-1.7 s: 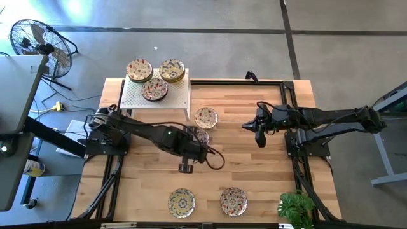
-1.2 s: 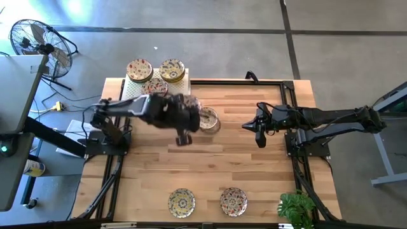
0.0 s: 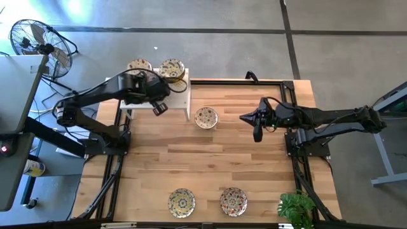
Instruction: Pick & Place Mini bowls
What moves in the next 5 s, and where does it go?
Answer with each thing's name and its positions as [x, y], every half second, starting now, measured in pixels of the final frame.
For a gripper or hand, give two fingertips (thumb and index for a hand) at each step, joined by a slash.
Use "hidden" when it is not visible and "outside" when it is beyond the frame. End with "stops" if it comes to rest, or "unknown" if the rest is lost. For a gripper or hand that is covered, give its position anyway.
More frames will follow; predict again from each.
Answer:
red floral mini bowl: [233, 202] [233, 202] [233, 202] [233, 202] [233, 202] [233, 202] [221, 189] [191, 144] [186, 149] stops
robot's left gripper: [157, 91]/[157, 91] [158, 94]/[158, 95] [159, 95]/[162, 99] [165, 98]/[166, 102] [171, 123]/[171, 124] [172, 128]/[172, 129] [171, 132]/[171, 132] [171, 130]/[171, 130] [170, 130]/[170, 131] [171, 141]/[171, 141] [176, 157]/[176, 157]
robot's right gripper: [240, 118]/[240, 117] [240, 116]/[240, 116] [240, 116]/[240, 116] [242, 123]/[242, 122] [242, 171]/[243, 166] [237, 192]/[239, 187] [224, 182]/[225, 181] [198, 141]/[199, 141] [191, 146]/[193, 145] [195, 138]/[199, 135] [224, 135]/[224, 135]

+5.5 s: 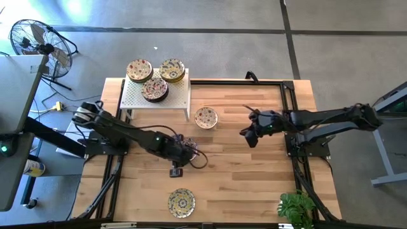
red floral mini bowl: [186, 149] [186, 151] [191, 143] [180, 103] [161, 81] [154, 83] [154, 87] stops
robot's left gripper: [186, 156]/[186, 162] [187, 158]/[188, 163] [191, 158]/[191, 158] [180, 116]/[181, 116] [173, 88]/[173, 88] [160, 89]/[161, 89] [158, 92]/[159, 92] [159, 94]/[161, 96] [159, 86]/[164, 92] [174, 97]/[175, 97] [175, 118]/[175, 118]
robot's right gripper: [240, 134]/[241, 132] [243, 135]/[243, 133] [243, 134]/[243, 132] [242, 130]/[242, 129] [242, 130]/[242, 129] [242, 129]/[242, 128] [242, 128]/[242, 126] [242, 127]/[242, 126] [242, 127]/[242, 126] [237, 123]/[238, 121] [220, 114]/[224, 112]

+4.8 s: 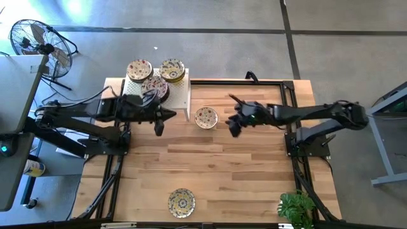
cream patterned mini bowl: [206, 118] [206, 118] [202, 127] [192, 138] [180, 144] [180, 144] [181, 144] [181, 144] [181, 144] [182, 143] [172, 125]
person's hand: outside outside outside outside [404, 91]/[396, 87] [376, 34]/[367, 33] outside outside outside outside outside
robot's left gripper: [177, 113]/[177, 113] [173, 122]/[173, 122] [172, 127]/[172, 127] [170, 128]/[170, 128] [170, 128]/[170, 128] [170, 130]/[170, 130] [173, 142]/[173, 143] [176, 148]/[176, 153] [177, 150]/[178, 159] [180, 155]/[180, 155] [190, 144]/[190, 144]
robot's right gripper: [226, 121]/[229, 118] [214, 115]/[218, 113] [211, 121]/[212, 121] [197, 140]/[198, 140] [187, 139]/[189, 138] [191, 130]/[195, 126] [211, 132]/[211, 131] [228, 128]/[228, 128] [230, 129]/[230, 129] stops

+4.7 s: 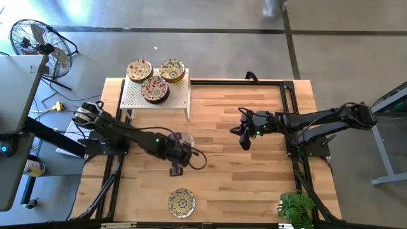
cream patterned mini bowl: [182, 143] [165, 113] [148, 83] [138, 66] [137, 68] [137, 69] [138, 70] hidden [139, 69] stops
robot's left gripper: [184, 156]/[184, 156] [192, 126]/[192, 126] [167, 80]/[167, 81] [144, 61]/[144, 61] [145, 72]/[145, 72] [145, 74]/[147, 75] [144, 65]/[149, 69] [155, 64]/[155, 65] [182, 104]/[182, 104] [190, 137]/[190, 137] [188, 157]/[188, 157]

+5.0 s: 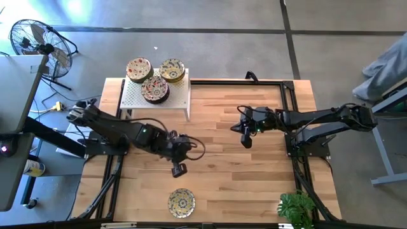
yellow and blue patterned mini bowl: [181, 203] [181, 203] [181, 203] [181, 203] [182, 201] [183, 199] [183, 198] [180, 196] [178, 182] [182, 157] [184, 148]
robot's left gripper: [188, 157]/[188, 157] [179, 166]/[179, 166] [177, 174]/[178, 179] [181, 186]/[181, 193] [179, 190]/[179, 193] [178, 193]/[178, 195] [176, 185]/[177, 191] [178, 188]/[178, 193] [177, 168]/[177, 168] [175, 152]/[175, 153] [173, 147]/[174, 147]

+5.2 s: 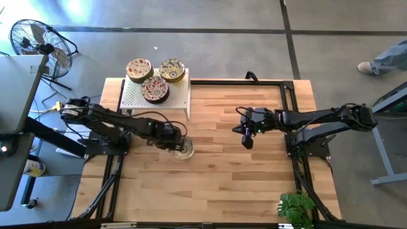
yellow and blue patterned mini bowl: [182, 148] [183, 148] [183, 147] [188, 143] [200, 134] [195, 114] [181, 86] [171, 70] stops
robot's left gripper: [171, 147]/[175, 148] [175, 148]/[179, 153] [181, 156]/[182, 163] [181, 155]/[183, 160] [187, 153]/[187, 154] [192, 98]/[192, 98] [179, 72]/[179, 72] [176, 74]/[176, 74] [176, 73]/[177, 75] [174, 71]/[176, 75] [205, 81]/[206, 82]

